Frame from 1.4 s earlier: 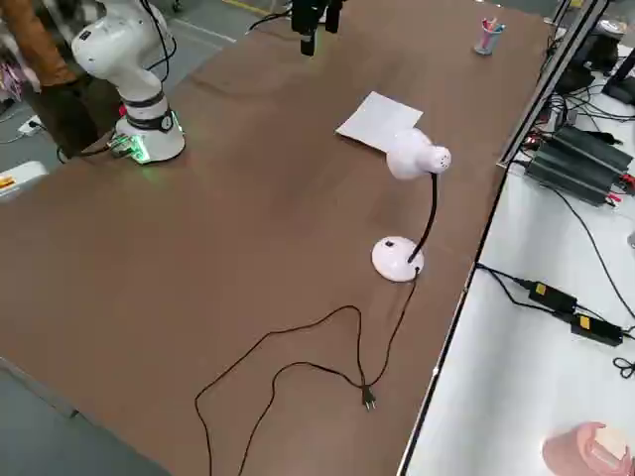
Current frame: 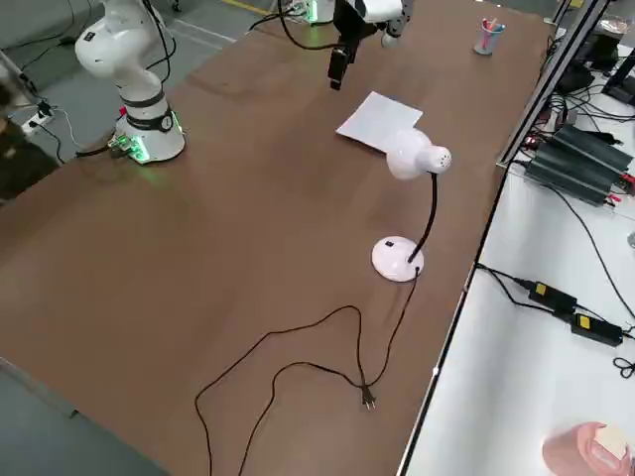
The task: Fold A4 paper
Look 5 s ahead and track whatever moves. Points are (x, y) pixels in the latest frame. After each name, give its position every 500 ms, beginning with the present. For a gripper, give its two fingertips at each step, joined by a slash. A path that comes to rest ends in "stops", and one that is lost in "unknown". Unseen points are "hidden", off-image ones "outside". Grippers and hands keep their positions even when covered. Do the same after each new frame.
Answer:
robot's left gripper: outside outside (446, 10)/(446, 10) (423, 57)/(423, 56) (411, 82)/(411, 82) (415, 95)/(415, 95) (412, 104)/(412, 104) (411, 109)/(412, 109) stops
robot's right gripper: (336, 85)/(349, 61) (346, 100)/(357, 75) (346, 107)/(353, 91) (340, 116)/(345, 107) (338, 138)/(342, 132) (347, 138)/(348, 137) (355, 144)/(356, 144) (356, 144)/(357, 143) (358, 140)/(358, 139) (360, 139)/(360, 138) (366, 130)/(366, 129)

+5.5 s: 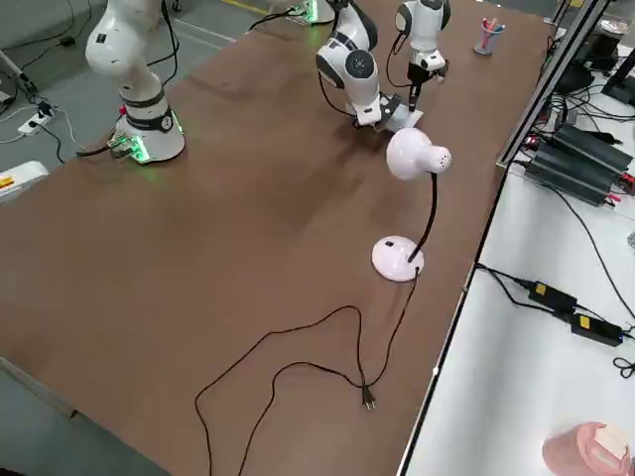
robot's left gripper: (412, 109)/(412, 109) (412, 109)/(412, 109) (412, 109)/(412, 109) (412, 109)/(412, 109) (412, 109)/(412, 109) (412, 109)/(412, 109) (412, 109)/(412, 109) (426, 97)/(426, 96) (438, 80)/(438, 79) (447, 78)/(448, 69) (466, 70)/(462, 61)
robot's right gripper: (367, 121)/(368, 120) (371, 111)/(372, 110) (376, 102)/(376, 101) (375, 102)/(376, 101) (370, 102)/(370, 101) (364, 107)/(365, 106) (363, 108)/(363, 107) (361, 110)/(362, 109) (367, 108)/(368, 107) (373, 113)/(373, 112) (381, 113)/(381, 112)

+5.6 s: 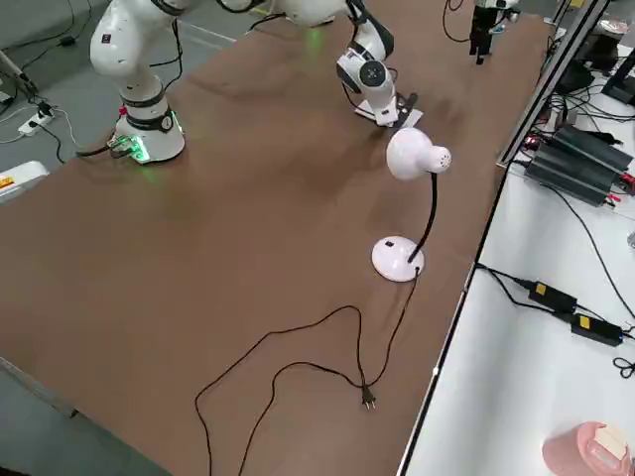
robot's left gripper: (480, 62)/(473, 53) (496, 40)/(493, 32) (496, 12)/(499, 6) outside outside outside outside outside outside stops
robot's right gripper: (390, 118)/(391, 117) (394, 122)/(395, 122) (400, 123)/(401, 122) (409, 123)/(409, 122) (417, 102)/(419, 99) (388, 94)/(393, 74) (353, 113)/(356, 87) (332, 100)/(341, 78) (306, 63)/(325, 42) (287, 60)/(312, 39) (291, 64)/(317, 43)

